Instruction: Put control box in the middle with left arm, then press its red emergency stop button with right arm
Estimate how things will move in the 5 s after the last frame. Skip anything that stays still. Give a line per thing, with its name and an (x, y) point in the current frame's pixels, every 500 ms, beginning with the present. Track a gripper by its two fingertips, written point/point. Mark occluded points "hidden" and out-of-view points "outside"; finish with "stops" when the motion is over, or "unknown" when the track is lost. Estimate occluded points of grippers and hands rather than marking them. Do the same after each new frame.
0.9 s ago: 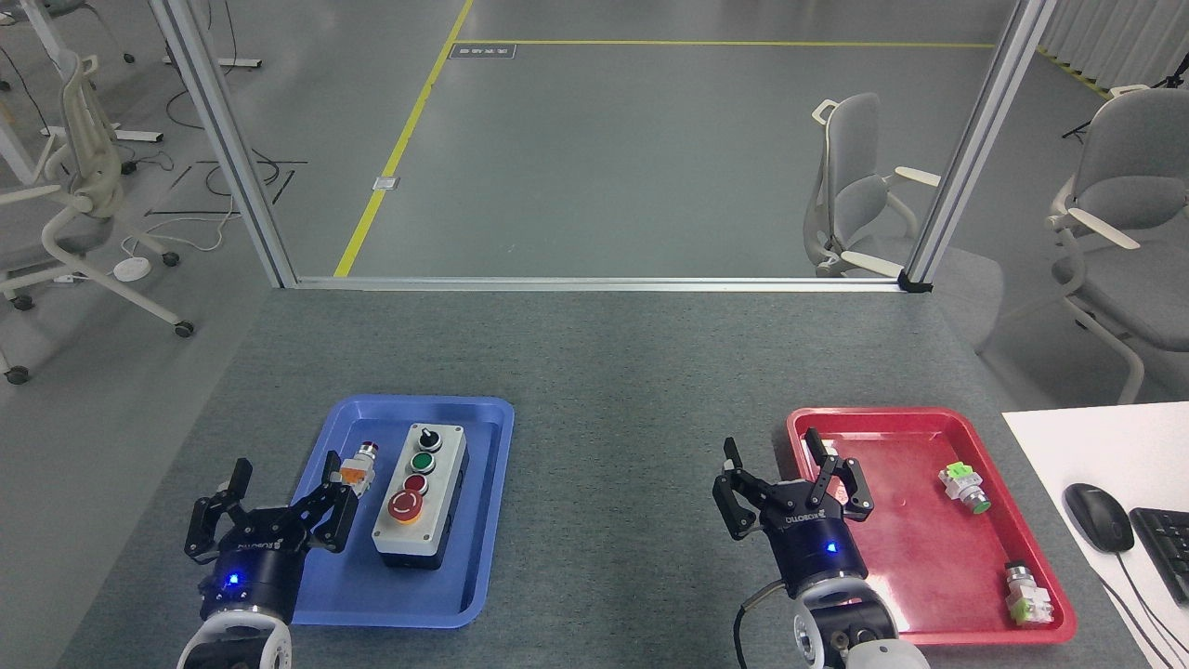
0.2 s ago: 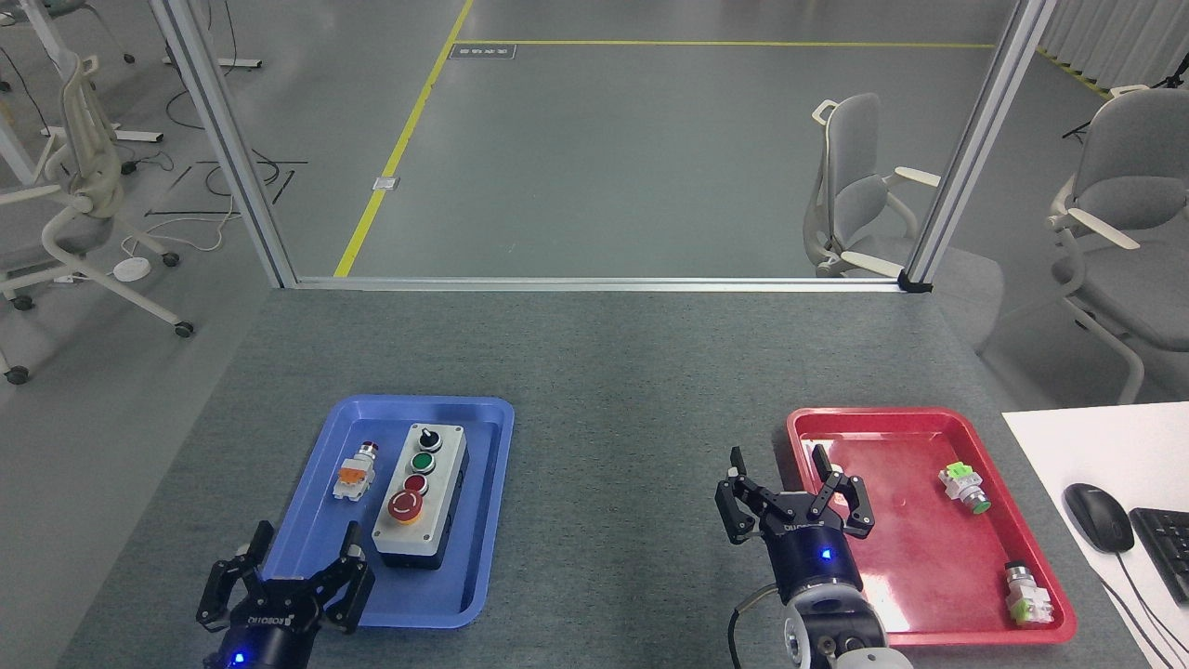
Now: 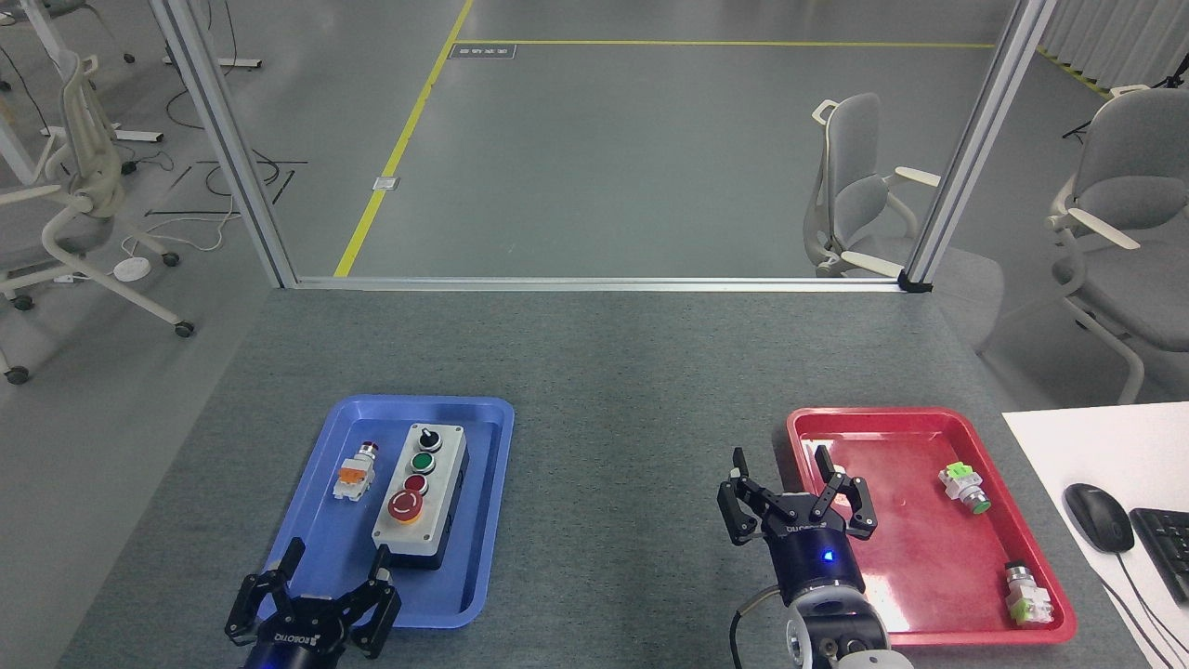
grey control box with buttons: (420, 492) (420, 492) (420, 492) (420, 492) (420, 492) (420, 491) (424, 473) (515, 431) (627, 472) (665, 505) (667, 507)
robot's left gripper: (299, 541)/(377, 545) (357, 562)/(433, 572) (353, 541)/(426, 547) (362, 537)/(434, 543) (373, 522)/(443, 527) (393, 505)/(437, 507) (413, 483)/(413, 483) (500, 440)/(500, 440) (621, 485)/(621, 485) (650, 517)/(653, 518) (628, 507)/(675, 535)

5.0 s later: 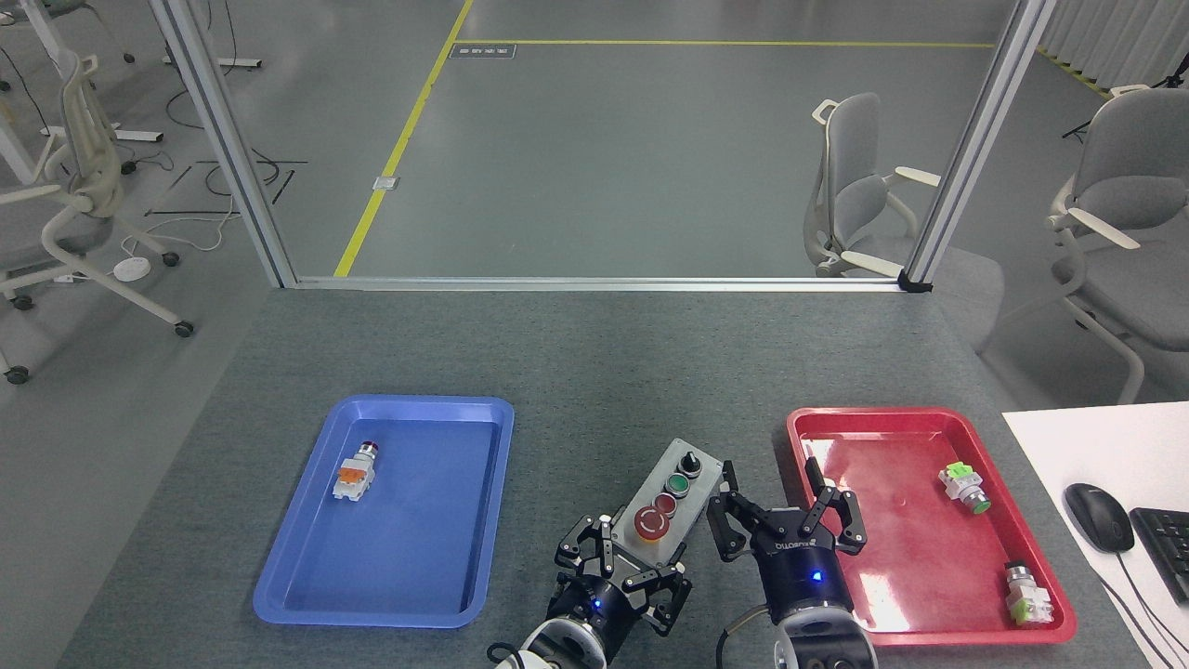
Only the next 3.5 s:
grey control box with buttons: (667, 507) (665, 513) (655, 517) (641, 518) stops
robot's left gripper: (628, 507)/(675, 535) (621, 506)/(680, 540) (596, 517)/(659, 555) (510, 528)/(575, 569) (332, 473)/(410, 492) (203, 452)/(284, 441) (199, 445)/(278, 426) (222, 441)/(298, 424)
robot's right gripper: (804, 463)/(729, 467) (804, 465)/(729, 469) (771, 461)/(727, 465) (700, 482)/(700, 482) (629, 486)/(629, 486) (607, 503)/(607, 503) (616, 508)/(612, 509) (752, 462)/(677, 468)

